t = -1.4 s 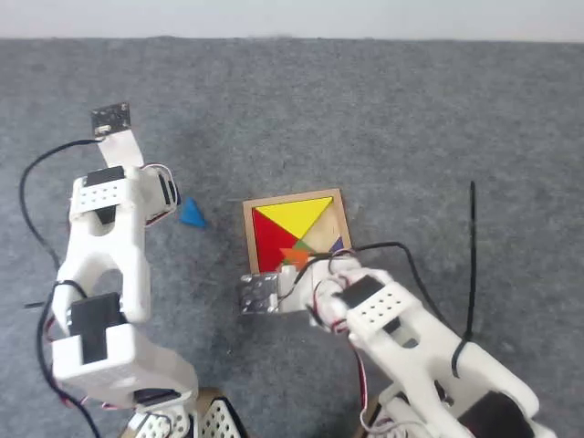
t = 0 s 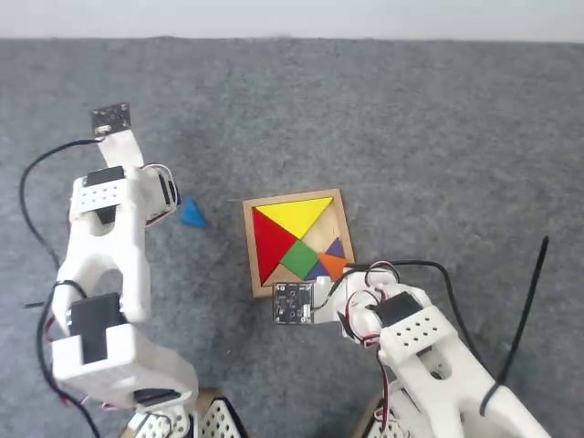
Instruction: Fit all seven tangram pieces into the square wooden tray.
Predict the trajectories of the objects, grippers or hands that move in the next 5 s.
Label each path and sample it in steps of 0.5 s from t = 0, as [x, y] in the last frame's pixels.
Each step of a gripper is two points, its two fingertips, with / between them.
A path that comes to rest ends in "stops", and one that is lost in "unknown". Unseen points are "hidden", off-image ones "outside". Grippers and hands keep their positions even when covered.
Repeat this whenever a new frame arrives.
orange parallelogram piece: [337, 268] [334, 274] [331, 281] [328, 286] hidden hidden hidden hidden hidden [350, 235] [347, 229]
right gripper: [343, 283]/[347, 266] [340, 288]/[343, 271] [338, 293]/[340, 276] [335, 295]/[336, 279] [331, 290]/[332, 271] [327, 284]/[329, 264] [323, 283]/[325, 262] [324, 284]/[328, 267] [335, 275]/[345, 260] [343, 244]/[359, 235] [340, 230]/[358, 223]

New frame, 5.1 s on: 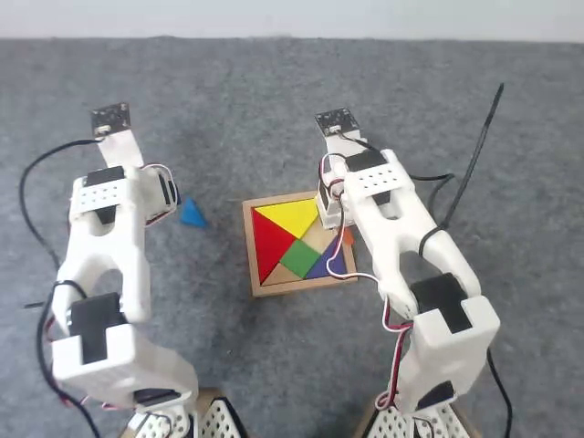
orange parallelogram piece: [346, 227] [335, 231] [324, 235] [319, 235] [325, 235] [328, 231] stops
left gripper: [151, 210]/[178, 201] [151, 210]/[178, 201] [151, 210]/[178, 201] [151, 210]/[178, 201] [151, 210]/[178, 201] [151, 210]/[178, 201] [159, 212]/[188, 206] [167, 215]/[198, 212] [174, 218]/[203, 216] [171, 223]/[202, 219] [172, 223]/[201, 218]
right gripper: [339, 228]/[357, 222] [327, 230]/[345, 223] [316, 233]/[333, 224] [310, 237]/[327, 228] [316, 235]/[333, 226] [319, 231]/[337, 223] [326, 232]/[343, 222] [332, 233]/[350, 222] stops

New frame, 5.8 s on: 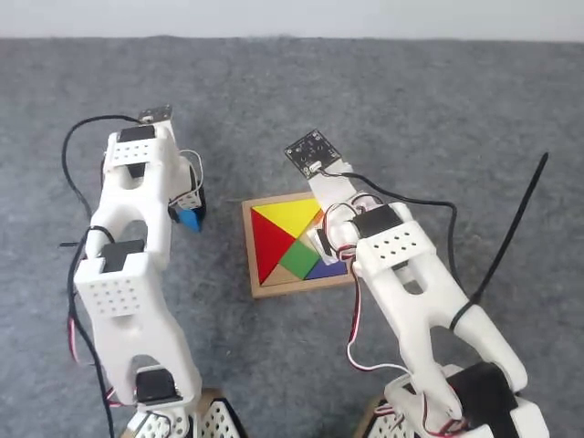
small blue triangle piece: [189, 218] [188, 218] [189, 218] [190, 219] [189, 221] [197, 221] [240, 222] [309, 233] [316, 239] stops
left gripper: [176, 219]/[201, 215] [174, 219]/[201, 215] [175, 219]/[201, 215] [178, 219]/[202, 215] [176, 221]/[201, 218] [184, 221]/[209, 218] [227, 221]/[251, 220] [297, 232]/[321, 231] [304, 233]/[328, 230] [301, 227]/[331, 225] [218, 188]/[247, 185]
right gripper: [332, 236]/[349, 224] [332, 236]/[349, 224] [332, 236]/[349, 224] [332, 236]/[349, 224] [332, 236]/[349, 224] [335, 234]/[352, 223] [355, 219]/[371, 211] [395, 190]/[406, 188] [385, 190]/[395, 187] [379, 190]/[388, 187] [362, 201]/[371, 197]

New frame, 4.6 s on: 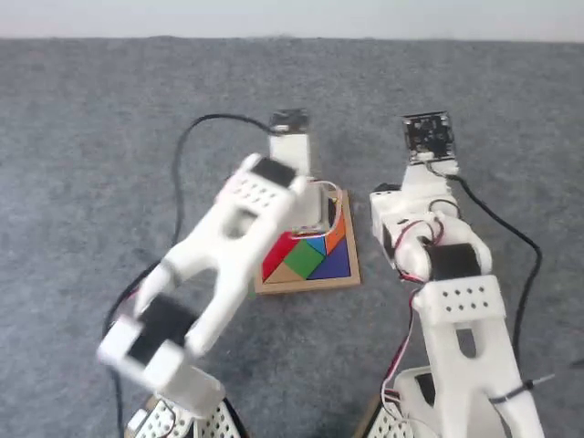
left gripper: [300, 226]/[331, 224] [197, 178]/[226, 175] [167, 230]/[181, 228] [150, 264]/[161, 262] [140, 287]/[149, 285] stops
right gripper: [378, 190]/[387, 187] [359, 203]/[367, 200] [348, 205]/[356, 201] [347, 204]/[355, 200] [349, 201]/[357, 198] [354, 193]/[361, 191] [355, 197]/[361, 195] [379, 272]/[386, 269] [385, 297]/[393, 294] [386, 308]/[394, 304] [386, 308]/[394, 304]

